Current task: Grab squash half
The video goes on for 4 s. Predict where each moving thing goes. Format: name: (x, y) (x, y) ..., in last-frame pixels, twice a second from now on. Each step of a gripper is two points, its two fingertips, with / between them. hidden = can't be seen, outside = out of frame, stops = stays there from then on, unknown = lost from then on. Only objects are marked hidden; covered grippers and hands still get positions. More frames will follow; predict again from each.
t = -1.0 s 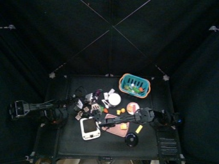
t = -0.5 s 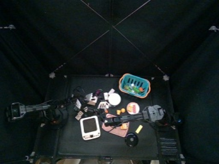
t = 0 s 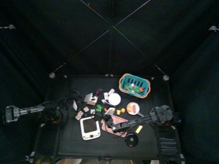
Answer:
white slotted spatula: (108, 114) (119, 113) (124, 112) (129, 111) (134, 110) stops
robot's right gripper: (102, 109)/(106, 103) (108, 109)/(113, 103) (113, 108)/(117, 102) (122, 108)/(126, 104) (126, 109)/(131, 107) (127, 109)/(133, 107) (127, 109)/(133, 108) (127, 108)/(132, 108) (129, 107)/(133, 106)

